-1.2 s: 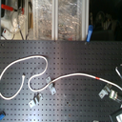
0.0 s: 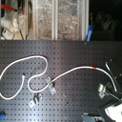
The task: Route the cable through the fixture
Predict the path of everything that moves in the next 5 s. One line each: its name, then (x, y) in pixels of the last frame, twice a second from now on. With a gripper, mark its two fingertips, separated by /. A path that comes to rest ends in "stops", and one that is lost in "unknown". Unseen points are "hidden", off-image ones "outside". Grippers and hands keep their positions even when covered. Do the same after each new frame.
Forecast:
white cable with red band: (51, 78) (51, 77) (51, 76) (50, 75) (50, 75) (50, 74) (50, 73) (50, 73) stops
robot's right gripper: (112, 93)/(113, 93) (110, 87)/(111, 87) (107, 86)/(108, 85) (101, 85)/(102, 85) (102, 86)/(103, 85) (103, 85)/(104, 84) (102, 82)/(103, 82) (99, 79)/(100, 78) (99, 79)/(100, 78) (102, 77)/(103, 77) (101, 77)/(102, 77)

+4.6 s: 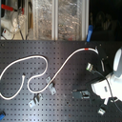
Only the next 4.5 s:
robot's right gripper: (101, 77)/(102, 77) (101, 77)/(102, 76) (100, 76)/(101, 75) (99, 73)/(99, 73) (96, 72)/(97, 72) (94, 75)/(95, 75) (93, 78)/(94, 77) (92, 78)/(92, 78) (90, 80)/(91, 79) (89, 80)/(90, 79)

